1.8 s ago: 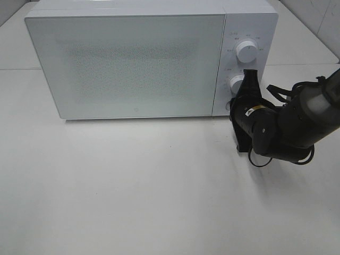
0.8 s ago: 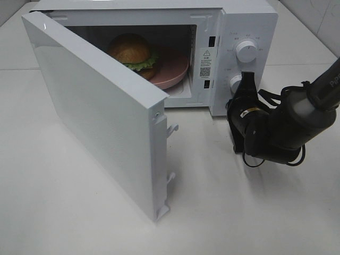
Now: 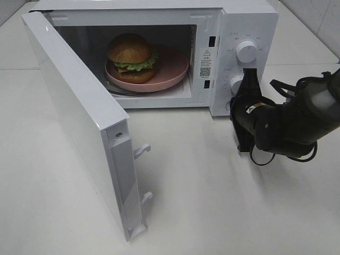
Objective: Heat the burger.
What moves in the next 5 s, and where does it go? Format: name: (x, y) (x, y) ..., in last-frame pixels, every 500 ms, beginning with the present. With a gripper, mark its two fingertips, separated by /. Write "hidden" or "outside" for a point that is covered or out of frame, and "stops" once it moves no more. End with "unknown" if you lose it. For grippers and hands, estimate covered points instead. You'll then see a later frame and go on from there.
right gripper: (234, 101)/(233, 105) (236, 103)/(233, 115) (237, 105)/(233, 125) (239, 107)/(233, 134) (259, 110)/(253, 144) (279, 113)/(273, 154) (255, 103)/(250, 143) (231, 94)/(228, 132) (205, 83)/(204, 120) (177, 72)/(177, 107) (158, 71)/(159, 107)

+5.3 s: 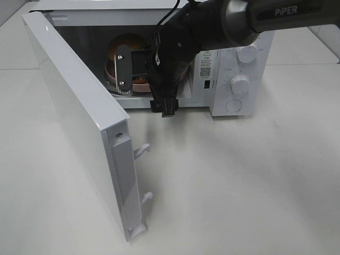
pink plate: (147, 69) (147, 69) (147, 69) (147, 73) (146, 78) (146, 83) (151, 86) (160, 90) (189, 98) (227, 106) (290, 116)
burger with lettuce and cheese: (132, 58) (132, 58) (132, 59) (131, 63) (130, 69) (129, 74) (133, 77) (141, 81) (170, 87) (207, 93) (273, 96)
right gripper: (151, 71)/(152, 107) (149, 73)/(150, 106) (149, 84)/(149, 95) (151, 91)/(151, 97) (152, 97)/(152, 102) (154, 102)/(154, 107) (167, 107)/(167, 113) (184, 113)/(184, 118) (224, 120)/(223, 126) (275, 127)/(274, 134) (326, 137)/(326, 143)

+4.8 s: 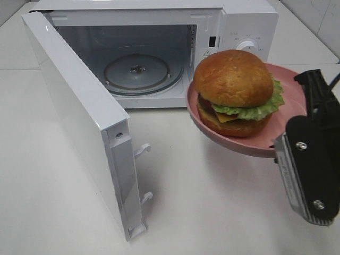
pink plate: (255, 109) (323, 121) (339, 114) hidden hidden hidden hidden hidden hidden hidden (339, 179)
burger with lettuce and cheese: (237, 94) (308, 97) (339, 93) hidden hidden hidden hidden hidden hidden hidden hidden
right gripper: (310, 130)/(309, 137) (339, 142)/(339, 149) outside outside outside (339, 183)/(339, 190) (339, 180)/(336, 186) (339, 177)/(333, 188) outside outside outside

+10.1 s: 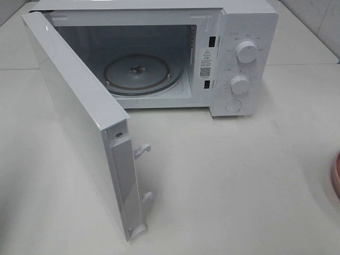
white microwave door: (82, 122) (82, 122) (82, 122) (82, 122) (82, 122) (103, 108) (123, 94) (127, 80) (131, 69) stops
left gripper: outside outside outside outside (5, 69)/(6, 72) (45, 73)/(46, 76) (85, 76)/(86, 80) (106, 70)/(107, 73) (128, 64)/(129, 67) (149, 62)/(151, 65) (168, 61)/(170, 64)

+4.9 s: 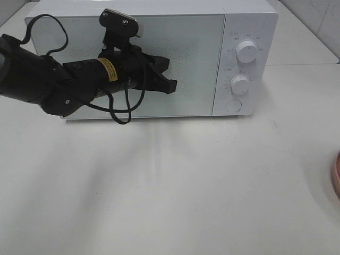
left gripper: (167, 61)/(168, 64) (172, 62)/(174, 65) (178, 64)/(180, 66) (138, 103)/(141, 105) (90, 101)/(93, 104) (11, 107)/(15, 110) outside outside outside outside outside

